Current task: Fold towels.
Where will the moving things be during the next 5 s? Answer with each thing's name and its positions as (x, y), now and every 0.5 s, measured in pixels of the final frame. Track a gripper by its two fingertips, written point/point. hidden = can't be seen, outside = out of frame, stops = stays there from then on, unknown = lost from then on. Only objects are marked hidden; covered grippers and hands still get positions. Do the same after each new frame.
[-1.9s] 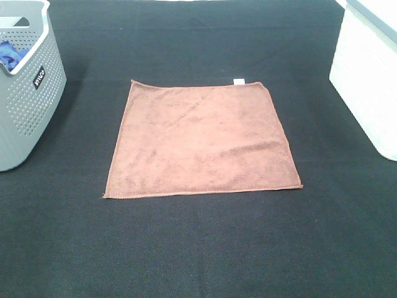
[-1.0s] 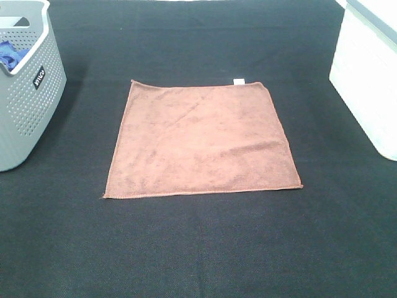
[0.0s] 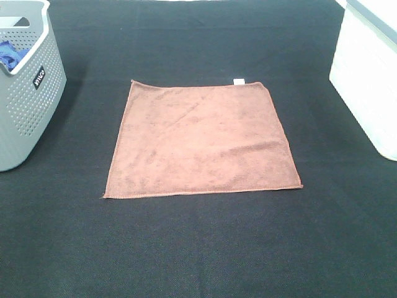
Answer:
left gripper: outside outside outside outside outside outside outside (81, 147)/(47, 163) (106, 154)/(75, 172) (132, 161)/(105, 182) (159, 158)/(127, 178)
right gripper: outside outside outside outside outside outside outside (312, 127)/(355, 136) (305, 138)/(340, 151) (298, 151)/(325, 167) (264, 160)/(295, 169)

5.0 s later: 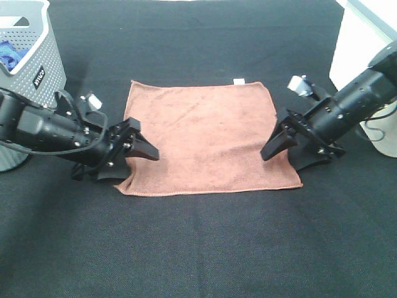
orange towel: (204, 141) (207, 140) (205, 133) (203, 125) (200, 117) (200, 119) (199, 121) (198, 122) (198, 122) (180, 115) (154, 106)
left gripper: (159, 158)/(127, 178) (145, 172)/(141, 177) (139, 148)/(138, 152) (135, 121)/(133, 125) (130, 95)/(128, 99) (138, 93)/(135, 97) (146, 91)/(143, 95) (149, 98)/(138, 103) (149, 110)/(126, 118) (131, 95)/(114, 102) (107, 71)/(101, 74)
right gripper: (264, 160)/(295, 169) (276, 168)/(280, 172) (277, 142)/(280, 145) (278, 113)/(280, 116) (279, 84)/(281, 87) (275, 88)/(291, 92) (271, 92)/(301, 97) (274, 97)/(310, 102) (281, 101)/(318, 105) stops

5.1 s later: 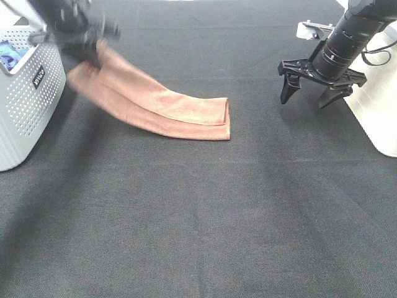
orange towel: (148, 103) (184, 109) (200, 116) (202, 117) (202, 117) (206, 117) stops
left gripper: (100, 64)/(97, 67) (181, 65)/(179, 68) (228, 88)/(198, 100) (196, 59)/(158, 71) (169, 48)/(131, 60) (156, 34)/(116, 43) (148, 22)/(105, 29) outside outside outside outside
right gripper: (283, 104)/(320, 107) (283, 104)/(320, 107) (276, 100)/(312, 107) (221, 74)/(253, 91) (195, 82)/(215, 107) (220, 85)/(243, 105) (250, 74)/(282, 84) (280, 34)/(332, 26) (345, 135)/(363, 127) outside outside

